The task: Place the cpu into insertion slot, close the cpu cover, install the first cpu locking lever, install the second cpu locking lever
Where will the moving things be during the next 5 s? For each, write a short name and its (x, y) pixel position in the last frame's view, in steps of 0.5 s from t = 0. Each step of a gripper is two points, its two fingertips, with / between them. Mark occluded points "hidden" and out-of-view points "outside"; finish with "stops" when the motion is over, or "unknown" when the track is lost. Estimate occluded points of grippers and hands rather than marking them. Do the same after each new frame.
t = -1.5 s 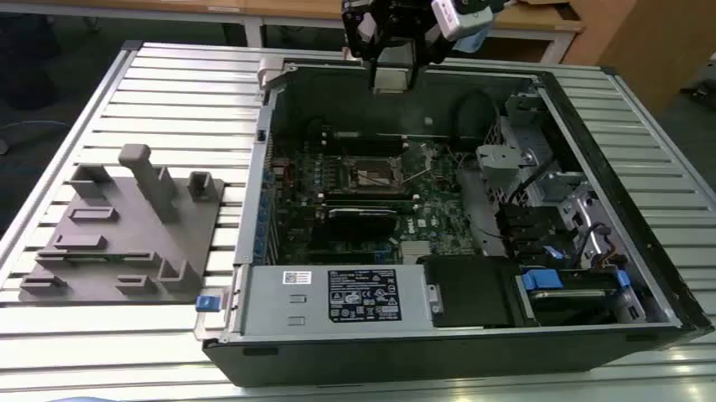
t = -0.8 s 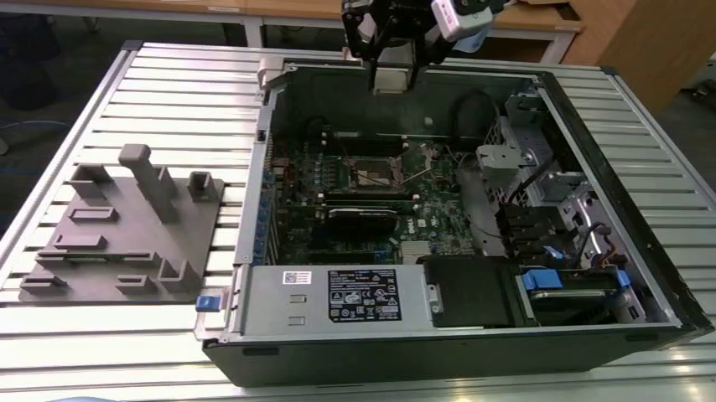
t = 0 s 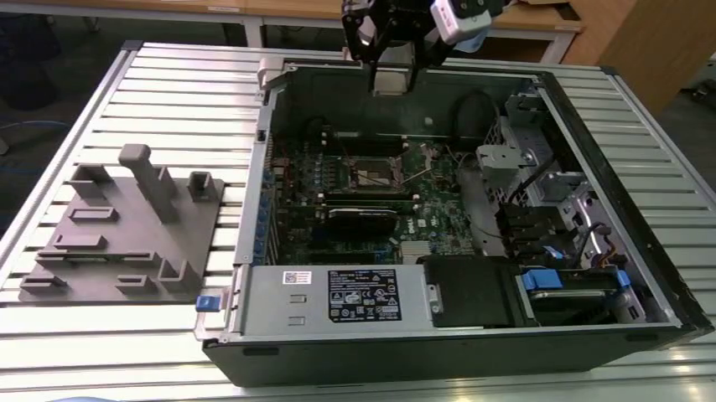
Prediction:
square silver CPU: (389, 82) (389, 84) (389, 86) (389, 88) (388, 90) (388, 92) (388, 94) stops
gripper: (406, 89)/(372, 87) (405, 91)/(372, 88) (405, 93)/(372, 90) (405, 94)/(372, 92) (404, 97)/(371, 95) (404, 99)/(371, 97) stops

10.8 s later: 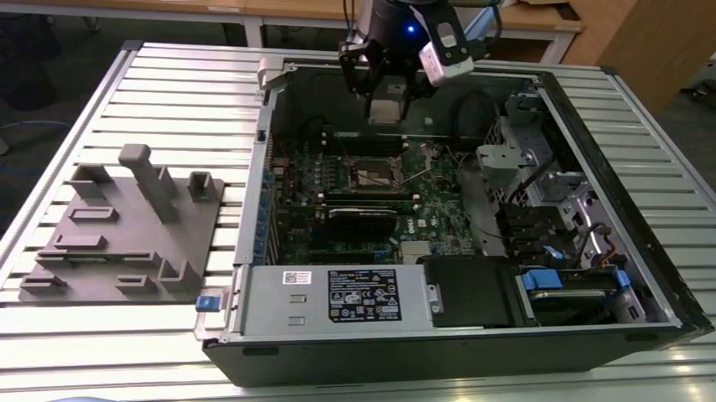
square silver CPU: (385, 111) (384, 112) (384, 114) (383, 116) (383, 118) (382, 119) (382, 121) (381, 122) (381, 124) stops
gripper: (399, 117)/(368, 115) (398, 121)/(367, 119) (397, 123)/(366, 121) (397, 124)/(366, 122) (397, 124)/(366, 122) (396, 126)/(366, 124) (396, 127)/(366, 125) (396, 128)/(365, 126) stops

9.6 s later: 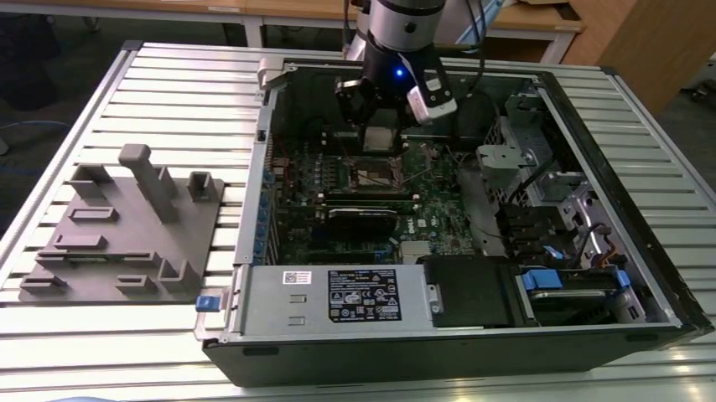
square silver CPU: (378, 137) (377, 141) (376, 143) (376, 143) (376, 145) (375, 148) (375, 151) (374, 153) stops
gripper: (392, 143)/(363, 141) (391, 147)/(362, 146) (390, 149)/(361, 147) (390, 149)/(361, 147) (390, 151)/(361, 149) (390, 154)/(361, 151) (389, 157)/(361, 154) (388, 160)/(361, 156) stops

